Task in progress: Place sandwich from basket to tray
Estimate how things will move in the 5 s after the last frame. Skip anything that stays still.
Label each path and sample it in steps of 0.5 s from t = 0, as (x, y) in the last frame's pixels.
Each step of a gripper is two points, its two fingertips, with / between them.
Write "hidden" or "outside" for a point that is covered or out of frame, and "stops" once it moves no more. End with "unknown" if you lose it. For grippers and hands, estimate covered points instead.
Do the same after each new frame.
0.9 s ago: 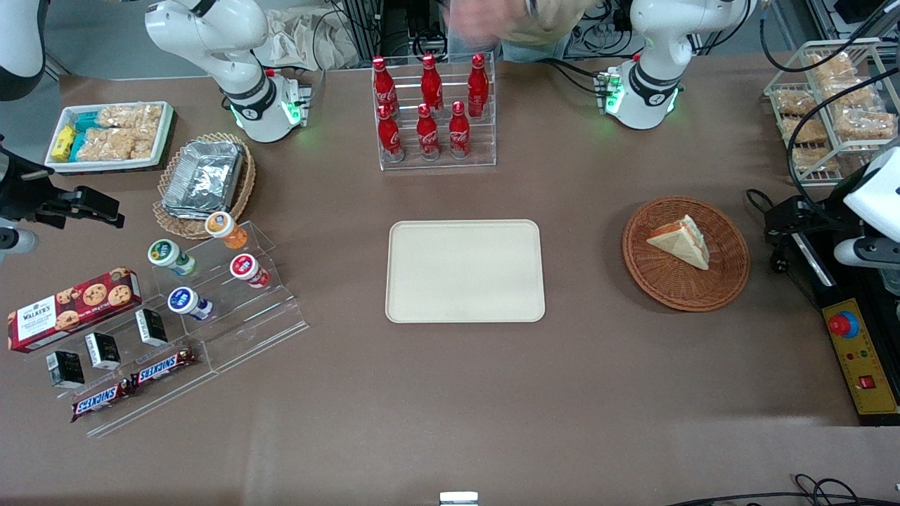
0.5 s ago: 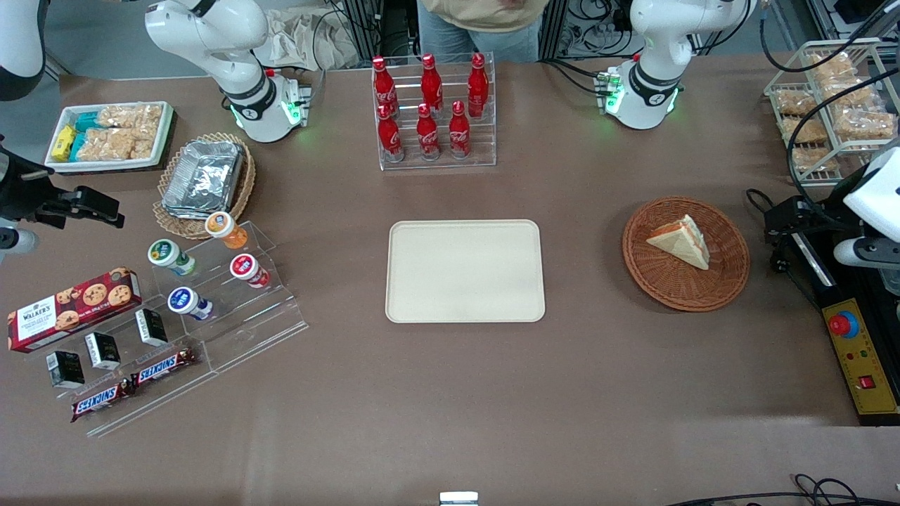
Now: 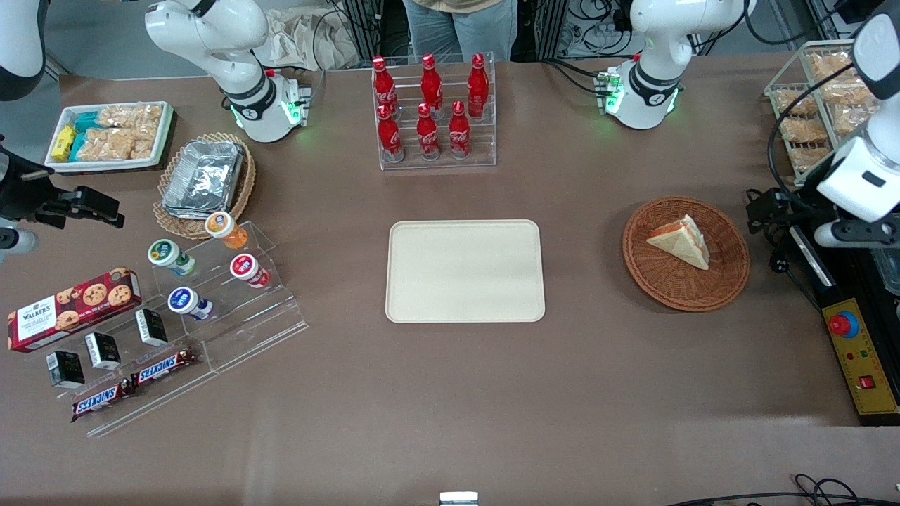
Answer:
triangular sandwich: (681, 242) (681, 242) (681, 242) (681, 242) (681, 242) (687, 243) (695, 233) (665, 233) (589, 246) (541, 265) (531, 269)
gripper: (752, 230)/(808, 230) (722, 217)/(759, 195) (692, 232)/(719, 207) (684, 248)/(704, 221) (677, 252)/(694, 226) (684, 253)/(692, 242) (699, 233)/(708, 227) (648, 222)/(660, 220) (561, 217)/(573, 218) (535, 253)/(546, 254) (526, 263)/(535, 265)

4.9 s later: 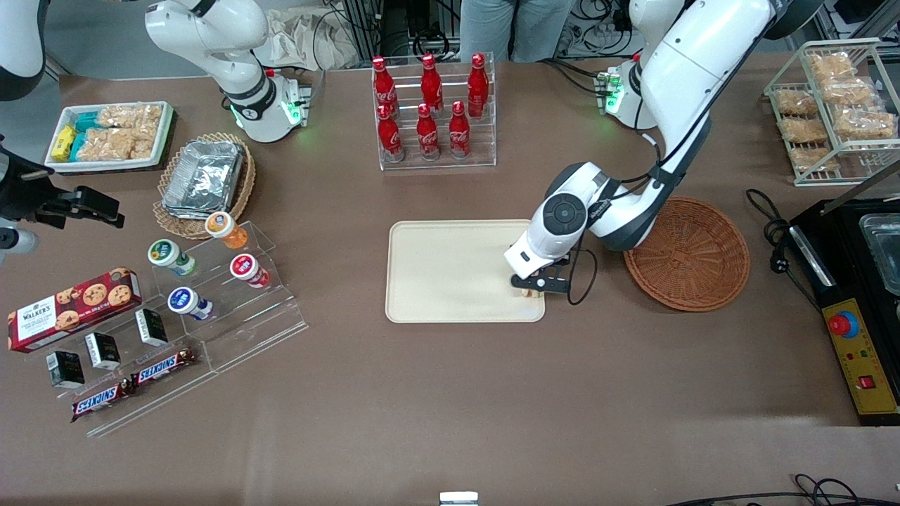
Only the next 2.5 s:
gripper: (528, 263)/(538, 264) (519, 266)/(540, 270) (519, 285)/(560, 285) (599, 303)/(645, 297) (729, 269)/(779, 262) (744, 219)/(802, 210)

